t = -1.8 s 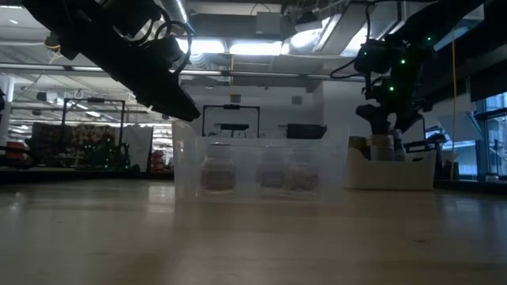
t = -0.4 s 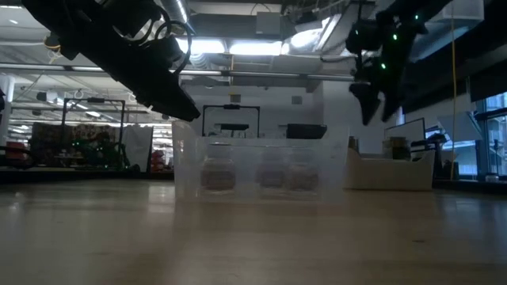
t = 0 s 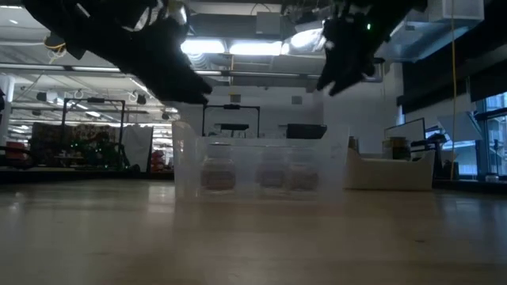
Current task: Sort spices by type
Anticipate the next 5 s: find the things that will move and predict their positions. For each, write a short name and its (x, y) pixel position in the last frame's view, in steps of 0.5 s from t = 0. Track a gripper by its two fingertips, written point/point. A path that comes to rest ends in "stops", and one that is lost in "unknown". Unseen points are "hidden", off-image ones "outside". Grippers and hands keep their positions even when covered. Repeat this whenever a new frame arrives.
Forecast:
small round glass spice jar: hidden hidden hidden hidden hidden hidden hidden hidden hidden (97, 46) (174, 59)
robot's left gripper: (207, 102)/(211, 92) (205, 52)/(193, 28) outside outside outside outside outside outside outside outside (197, 54)/(192, 41)
robot's right gripper: (320, 92)/(332, 97) (319, 39)/(322, 58) outside/(308, 40) outside/(288, 2) outside/(269, 7) outside/(270, 11) outside/(271, 13) outside/(271, 13) outside/(273, 19) outside/(285, 21) outside/(315, 25)

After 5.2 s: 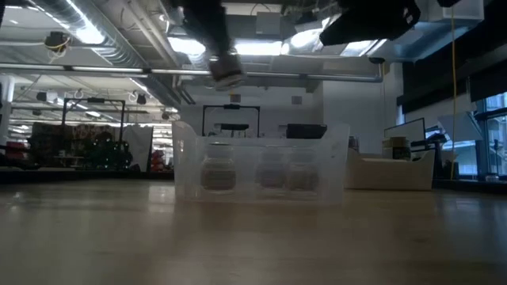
small round glass spice jar: (226, 68) (231, 119) (231, 146) (228, 157) (224, 168) stops
robot's left gripper: (227, 61)/(227, 51) (240, 110)/(241, 108) (236, 152)/(236, 156) (236, 160)/(234, 165) (232, 134)/(229, 138) (171, 36)/(153, 13) outside outside outside outside outside
robot's right gripper: (335, 2)/(322, 41) (356, 47)/(340, 64) (356, 48)/(340, 64) (356, 49)/(341, 65) (357, 51)/(341, 65) (355, 46)/(339, 63) (344, 22)/(332, 50) outside/(320, 28) outside/(313, 9) stops

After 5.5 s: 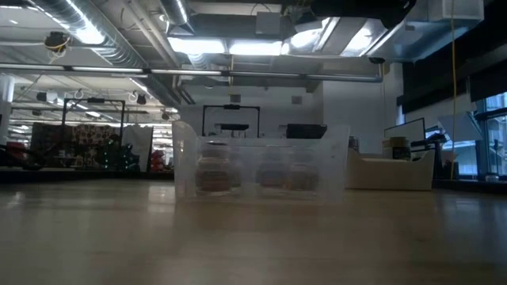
dark cylindrical spice jar: hidden hidden hidden hidden hidden hidden (55, 63) (178, 71) (239, 89) (252, 112) (249, 137)
robot's left gripper: outside outside outside outside outside outside (56, 65)/(47, 62) (185, 73)/(184, 72) (243, 81)/(244, 81) (250, 107)/(252, 108) (246, 131)/(247, 132)
robot's right gripper: outside/(313, 10) outside/(313, 11) outside/(313, 11) outside/(313, 10) outside/(313, 10) outside/(313, 10) outside/(310, 6) (322, 38)/(326, 42) (360, 82)/(360, 70) (364, 103)/(367, 85) (360, 103)/(365, 84)

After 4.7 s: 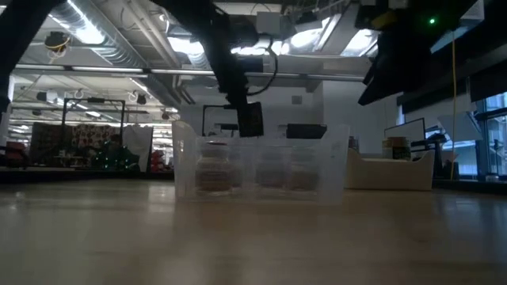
dark cylindrical spice jar: (250, 120) (248, 148) (247, 164) stops
robot's left gripper: (248, 116)/(249, 117) (245, 139)/(245, 140) (244, 158)/(244, 159) (244, 160)/(244, 162) (247, 128)/(246, 130) (248, 84)/(245, 80) (222, 112)/(218, 109) (234, 53)/(228, 26) (258, 23)/outside (281, 35)/outside (283, 38)/(288, 4)
robot's right gripper: (361, 103)/(366, 84) (358, 102)/(364, 83) (356, 101)/(364, 83) (356, 102)/(364, 84) (356, 102)/(364, 84) (353, 111)/(360, 101) (337, 100)/(341, 104) outside/(441, 34) outside outside outside

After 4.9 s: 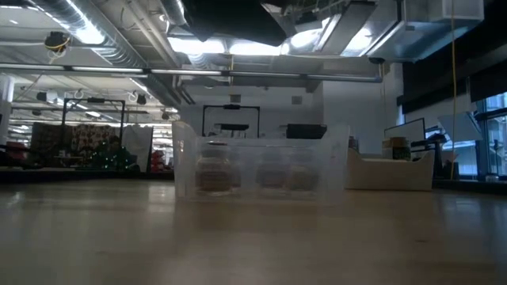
dark cylindrical spice jar: hidden hidden hidden hidden (342, 60) (295, 85) (285, 105) (286, 130) (288, 155) (288, 165) (288, 165)
robot's left gripper: (282, 37)/(287, 2) (283, 39)/(288, 4) (280, 42)/(291, 1) (257, 11)/outside (197, 34)/(181, 24) (182, 68)/(177, 64) (184, 92)/(185, 90) (188, 94)/(191, 95) (188, 96)/(192, 97) (188, 97)/(192, 97) (192, 98)/(192, 98)
robot's right gripper: outside outside outside outside (350, 52)/(346, 48) (299, 79)/(299, 78) (289, 97)/(290, 97) (285, 144)/(286, 142) (286, 157)/(287, 154) (291, 137)/(292, 133) (321, 89)/(321, 89)

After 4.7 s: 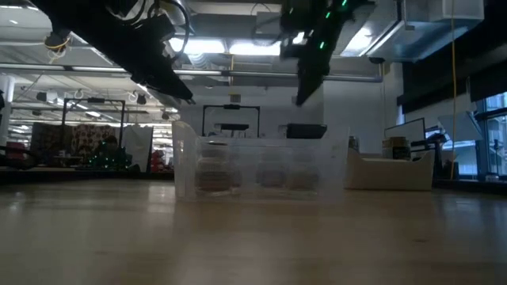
robot's left gripper: (189, 97)/(192, 97) (195, 96)/(195, 95) (183, 73)/(183, 73) (165, 75)/(165, 75) (162, 67)/(162, 67) (147, 79)/(147, 79) (139, 73)/(138, 73) stops
robot's right gripper: (299, 110)/(299, 109) (334, 87)/(334, 88) (359, 72)/(359, 72) (376, 90)/(376, 91) (383, 107)/(383, 108) (386, 104)/(386, 105) (388, 97)/(388, 97) (387, 98)/(387, 99) (387, 99)/(387, 99) (387, 99)/(387, 100) (389, 90)/(389, 91)

